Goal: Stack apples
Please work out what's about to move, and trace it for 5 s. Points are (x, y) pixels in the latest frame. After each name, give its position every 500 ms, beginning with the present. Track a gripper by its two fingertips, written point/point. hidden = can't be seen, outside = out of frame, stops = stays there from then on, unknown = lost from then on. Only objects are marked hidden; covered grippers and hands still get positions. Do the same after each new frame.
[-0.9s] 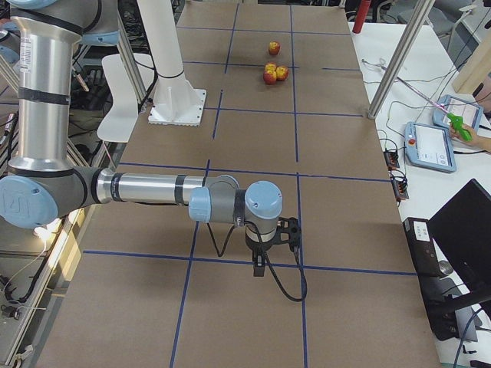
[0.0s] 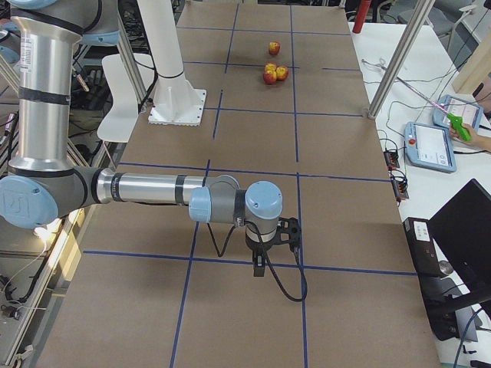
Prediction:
red-yellow apple: (274, 48) (274, 48) (274, 48) (274, 48) (274, 48) (275, 49) (278, 54) (277, 59) (274, 63) stops
right gripper: outside outside (276, 45)/(277, 39) (275, 47)/(276, 42) (274, 50)/(275, 45) (274, 53)/(275, 48) (278, 58)/(278, 52) (277, 63)/(277, 58) (274, 67)/(275, 61) outside outside

